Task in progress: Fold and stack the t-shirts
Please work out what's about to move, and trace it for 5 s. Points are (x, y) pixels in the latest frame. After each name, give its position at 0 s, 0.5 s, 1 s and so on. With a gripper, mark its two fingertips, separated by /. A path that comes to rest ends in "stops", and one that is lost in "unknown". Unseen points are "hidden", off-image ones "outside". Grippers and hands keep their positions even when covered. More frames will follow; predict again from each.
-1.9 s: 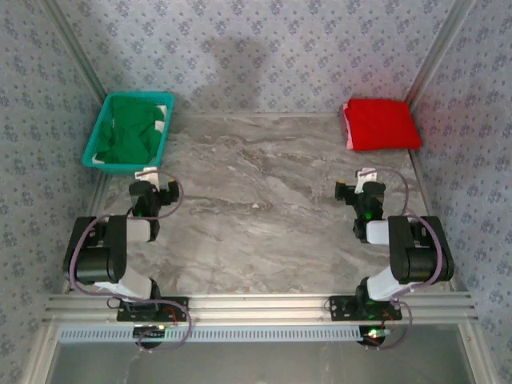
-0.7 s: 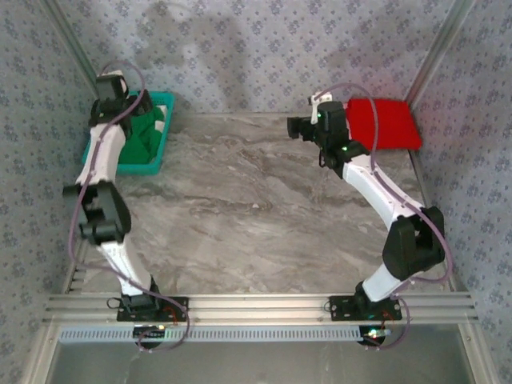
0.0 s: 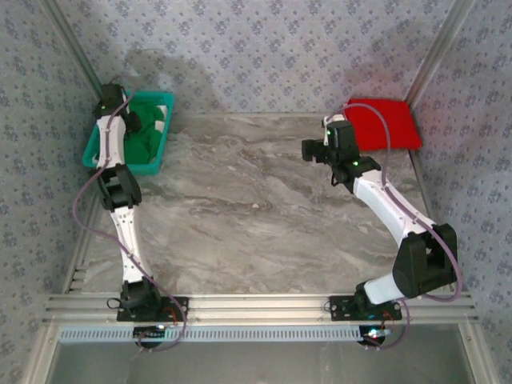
green t-shirt: (130, 131) (130, 130) (153, 128) (228, 178) (261, 197) (264, 196) (263, 195) (257, 192) (259, 191) (258, 191) (255, 179)
robot's left gripper: (127, 128)/(134, 126) (115, 97)/(115, 97) (135, 28)/(135, 28) (216, 52)/(225, 54) (212, 169)/(231, 170) (233, 222)/(253, 225) (235, 226)/(235, 226) (194, 188)/(200, 187) (199, 221)/(219, 221) (195, 207)/(195, 207) (164, 166)/(164, 166)
robot's right gripper: (309, 144)/(339, 142) (309, 143)/(339, 142) (307, 138)/(337, 137) (309, 134)/(339, 135) (329, 153)/(354, 160) (311, 176)/(326, 183) (317, 176)/(317, 176) (331, 159)/(333, 160) (308, 185)/(319, 191) (312, 178)/(313, 179) (342, 147)/(343, 147)

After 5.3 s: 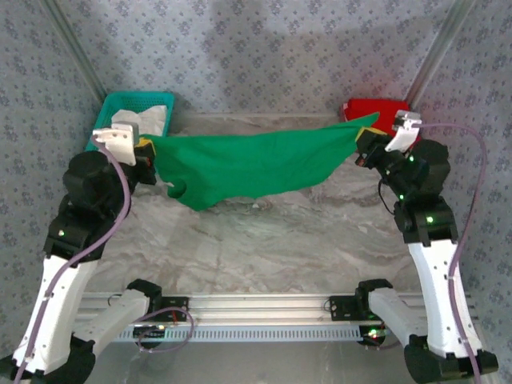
green t-shirt: (252, 162) (252, 163) (261, 171) (269, 179) (269, 178) (268, 181) (267, 184) (266, 187) (264, 191) (262, 195) (260, 198)
robot's left gripper: (149, 140)/(149, 140) (141, 109)/(141, 109) (184, 74)/(192, 76) (163, 114)/(190, 115) (220, 209)/(231, 209) (219, 235)/(227, 234) (185, 241)/(195, 235) (220, 230)/(227, 228) (190, 244)/(199, 240) (210, 179)/(222, 176) (213, 201)/(224, 199)
robot's right gripper: (362, 129)/(363, 130) (376, 127)/(377, 127) (346, 111)/(350, 112) (341, 119)/(362, 125) (326, 180)/(329, 181) (325, 201)/(327, 201) (328, 191)/(333, 193) (315, 191)/(321, 194) (304, 215)/(310, 219) (318, 148)/(326, 152) (311, 140)/(322, 145)

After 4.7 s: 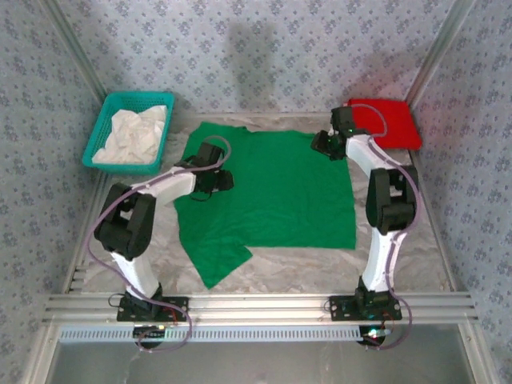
green t-shirt: (261, 197) (259, 199) (257, 201) (256, 202) (252, 202) (250, 202) (249, 203) (253, 205) (258, 208) (263, 210) (263, 210)
robot's left gripper: (217, 185)/(228, 182) (211, 208)/(221, 205) (207, 213)/(217, 210) (204, 213)/(215, 211) (202, 211)/(213, 209) (198, 209)/(210, 207) (212, 179)/(219, 178) (241, 198)/(242, 198) (215, 117)/(227, 116) (203, 144)/(221, 143) (196, 143)/(213, 140)
robot's right gripper: (316, 145)/(326, 150) (315, 140)/(325, 145) (319, 116)/(324, 122) (303, 140)/(310, 147) (304, 124)/(310, 131) (318, 109)/(322, 114) (288, 159)/(289, 159) (307, 182)/(307, 182) (314, 176)/(314, 176) (318, 176)/(319, 176) (318, 176)/(319, 176)

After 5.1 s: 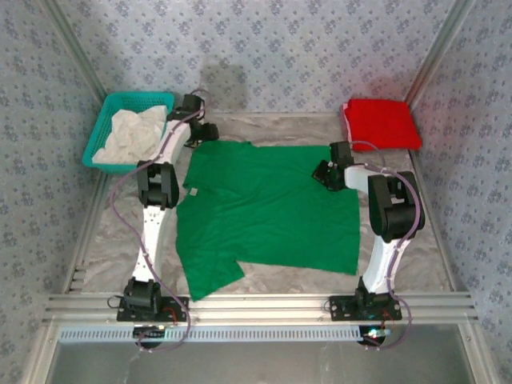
robot's left gripper: (199, 141)/(214, 137) (216, 133)/(216, 133) (239, 162)/(239, 162) (214, 156)/(229, 158) (224, 180)/(238, 179) (229, 190)/(234, 189) (229, 183)/(229, 183) (216, 127)/(216, 127) (214, 141)/(226, 143) (223, 192)/(238, 191) (235, 190)/(243, 189)
robot's right gripper: (319, 176)/(319, 177) (319, 176)/(319, 177) (321, 176)/(322, 176) (322, 176)/(322, 176) (322, 176)/(322, 176) (321, 176)/(322, 177) (322, 177)/(322, 177) (325, 168)/(325, 169) (323, 163)/(327, 166) (318, 169)/(323, 172) (317, 171)/(323, 174)

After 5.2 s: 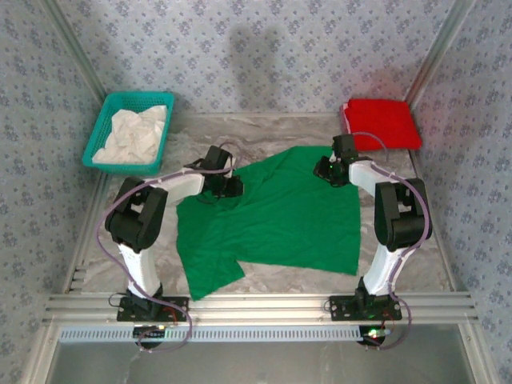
green t-shirt: (269, 218) (269, 218) (269, 218) (269, 217) (263, 208) (261, 207) (260, 205) (258, 202) (255, 194) (253, 186) (253, 186)
robot's left gripper: (238, 192)/(241, 191) (225, 192)/(236, 190) (233, 194)/(239, 193) (232, 186)/(232, 186) (211, 128)/(211, 128) (174, 103)/(190, 104) (197, 160)/(202, 159) (203, 172)/(203, 172) (191, 153)/(198, 148) (188, 173)/(206, 166) (178, 266)/(195, 256)
robot's right gripper: (317, 172)/(323, 174) (318, 173)/(323, 176) (318, 174)/(323, 177) (318, 173)/(323, 176) (319, 172)/(325, 176) (320, 170)/(327, 173) (324, 165)/(325, 165) (313, 161)/(314, 161) (308, 146)/(308, 146) (318, 154)/(326, 158) (325, 211)/(335, 214)

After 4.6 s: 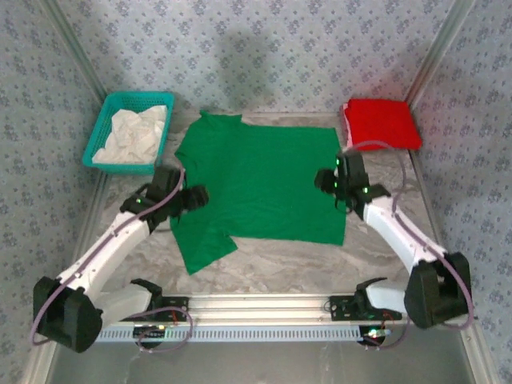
green t-shirt: (253, 186) (253, 186) (253, 186) (253, 186) (253, 186) (253, 186) (253, 186) (254, 186) (256, 185) (259, 181) (263, 175)
robot's left gripper: (184, 202)/(203, 194) (180, 269)/(197, 260) (188, 269)/(199, 262) (192, 263)/(192, 263) (189, 259)/(189, 259) (191, 256)/(191, 256) (191, 255)/(191, 255) (189, 249)/(189, 249) (175, 243)/(175, 243) (185, 203)/(185, 203) (199, 175)/(199, 175)
robot's right gripper: (320, 177)/(329, 181) (325, 211)/(335, 214) (324, 209)/(334, 212) (332, 212)/(342, 217) (337, 227)/(347, 234) (336, 233)/(345, 239) (331, 238)/(339, 244) (338, 237)/(338, 237) (345, 243)/(346, 243) (347, 220)/(347, 220) (348, 207)/(348, 207)

